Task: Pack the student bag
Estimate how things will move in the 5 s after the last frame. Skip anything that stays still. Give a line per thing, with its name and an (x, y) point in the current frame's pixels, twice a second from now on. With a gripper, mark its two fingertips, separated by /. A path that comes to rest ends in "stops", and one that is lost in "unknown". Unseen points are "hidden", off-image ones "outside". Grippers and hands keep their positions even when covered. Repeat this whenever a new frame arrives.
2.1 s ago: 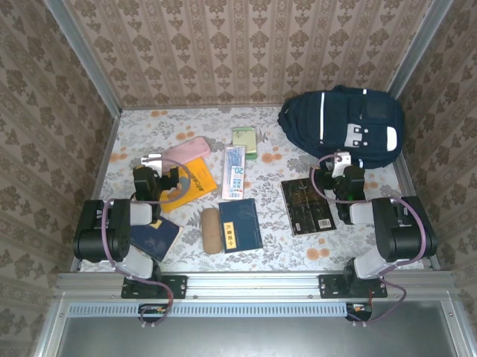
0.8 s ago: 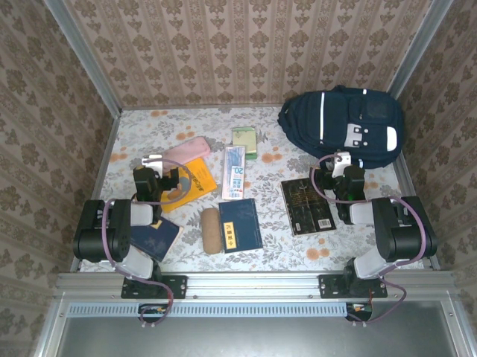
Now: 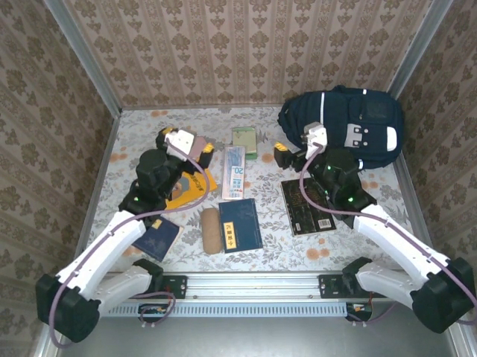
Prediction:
navy backpack: (344, 127) (344, 127) (344, 127) (346, 128) (349, 129) (326, 134) (306, 142) (297, 158) (297, 160) (302, 159) (306, 159)
robot's left gripper: (177, 130)/(207, 143) (160, 159)/(187, 151) (172, 171)/(195, 162) (175, 173)/(198, 164) (177, 174)/(200, 164) (183, 170)/(205, 162) (212, 130)/(234, 123) (234, 142)/(252, 134) (239, 145)/(257, 138) (257, 152)/(266, 150) (263, 151)/(263, 151)
robot's right gripper: (279, 141)/(307, 130) (279, 118)/(307, 118) (296, 115)/(317, 119) (307, 124)/(323, 124) (316, 125)/(316, 125) (313, 116)/(313, 116) (294, 134)/(295, 134) (281, 166)/(283, 165) (306, 162)/(321, 169) (308, 196)/(320, 209) (315, 195)/(330, 216)

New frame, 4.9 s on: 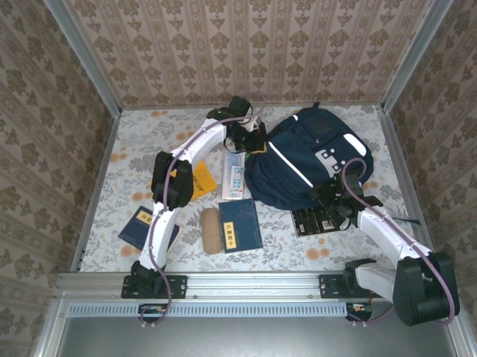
navy backpack: (307, 159) (300, 158) (287, 159) (282, 166) (282, 166) (288, 163) (291, 159) (290, 161) stops
black book: (312, 207) (315, 209) (315, 209) (315, 209) (315, 209) (324, 209) (338, 209) stops
clear pack of pens: (234, 173) (234, 173) (232, 173) (228, 173) stops
robot's left gripper: (263, 151)/(263, 151) (259, 147)/(259, 147) (251, 156)/(252, 155) (228, 150)/(244, 148) (237, 167)/(253, 165) (259, 175)/(273, 170) (218, 146)/(234, 143) (212, 156)/(226, 151) (206, 153)/(220, 147) stops
robot's right gripper: (313, 195)/(327, 214) (315, 185)/(329, 206) (304, 137)/(318, 155) (317, 158)/(334, 173) (307, 183)/(321, 200) (314, 154)/(328, 171) (309, 151)/(327, 163) (272, 169)/(292, 159) (261, 186)/(271, 169) (260, 183)/(263, 177) (265, 166)/(265, 165)

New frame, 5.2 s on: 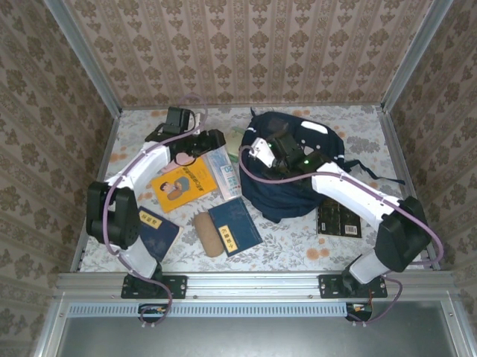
navy backpack: (290, 163) (300, 172) (309, 180) (312, 185) (312, 187) (312, 186) (313, 186) (313, 186) (312, 190) (310, 195) (304, 191)
robot's left gripper: (211, 148)/(224, 142) (231, 144)/(241, 143) (250, 164)/(255, 170) (257, 161)/(261, 166) (260, 163)/(265, 167) (266, 164)/(269, 167) (267, 166)/(267, 166) (265, 165)/(265, 165) (252, 152)/(261, 153) (268, 148)/(286, 148) (278, 150)/(278, 150)
robot's right gripper: (268, 163)/(269, 162) (289, 163)/(289, 163) (300, 175)/(301, 174) (302, 175)/(302, 175) (300, 175)/(301, 175) (300, 175)/(301, 175) (300, 176)/(301, 175) (300, 175)/(301, 175) (296, 180)/(296, 180) (284, 196)/(285, 196) (285, 195)/(286, 195)

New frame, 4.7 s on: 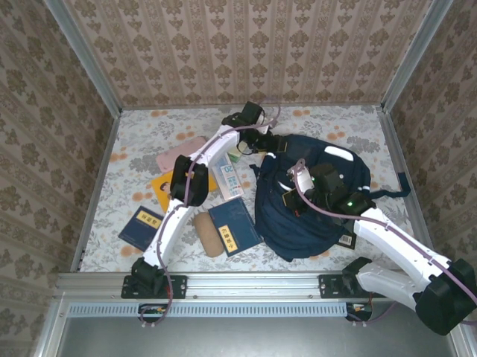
navy backpack: (309, 196) (300, 188) (272, 168) (267, 161) stops
robot's left gripper: (270, 151)/(284, 150) (265, 144)/(265, 144) (208, 140)/(209, 139) (203, 153)/(216, 148) (223, 166)/(232, 169) (222, 171)/(230, 173) (226, 171)/(233, 174) (228, 173)/(234, 175) (230, 174)/(233, 175) (230, 176)/(230, 176) (232, 180)/(234, 181)
robot's right gripper: (284, 196)/(285, 196) (285, 186)/(285, 186) (272, 167)/(272, 166) (274, 170)/(274, 170) (275, 168)/(276, 168) stops

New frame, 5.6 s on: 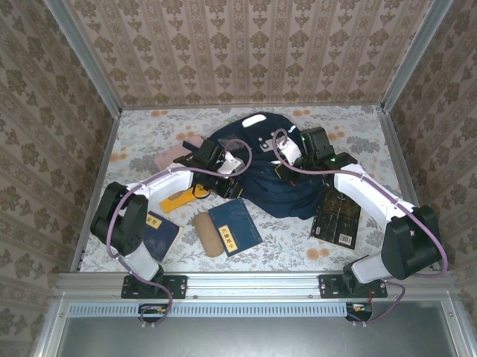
robot's left gripper: (237, 192)/(240, 194) (238, 196)/(240, 197) (232, 197)/(234, 198) (249, 206)/(252, 208) (266, 211)/(270, 215) (214, 170)/(228, 170) (217, 186)/(229, 187) (217, 189)/(228, 183) (221, 191)/(232, 182) (209, 194)/(222, 186) (204, 195)/(217, 187)
robot's right gripper: (277, 169)/(277, 169) (277, 169)/(278, 169) (276, 170)/(276, 169) (274, 170)/(275, 169) (273, 167)/(273, 167) (273, 167)/(284, 157) (274, 163)/(287, 156) (270, 167)/(285, 159) (270, 165)/(286, 158) (253, 180)/(268, 169) (251, 182)/(259, 172)

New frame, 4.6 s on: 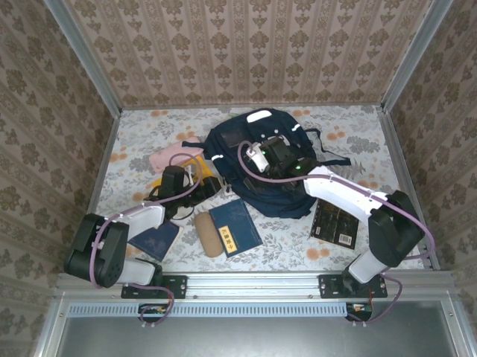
robot's left gripper: (207, 193)/(220, 185) (204, 194)/(217, 186) (217, 191)/(226, 182) (226, 186)/(230, 177) (229, 186)/(233, 176) (230, 183)/(233, 175) (229, 185)/(231, 179) (230, 182)/(231, 182) (232, 178)/(232, 178) (247, 200)/(247, 200) (264, 207)/(264, 207)
robot's right gripper: (249, 180)/(263, 167) (254, 180)/(257, 177) (256, 169)/(257, 168) (257, 166)/(259, 165) (258, 162)/(259, 162) (258, 160)/(259, 159) (258, 160)/(259, 159) (258, 159)/(260, 158) (259, 159)/(261, 158) (255, 161)/(257, 160) (250, 160)/(252, 160)

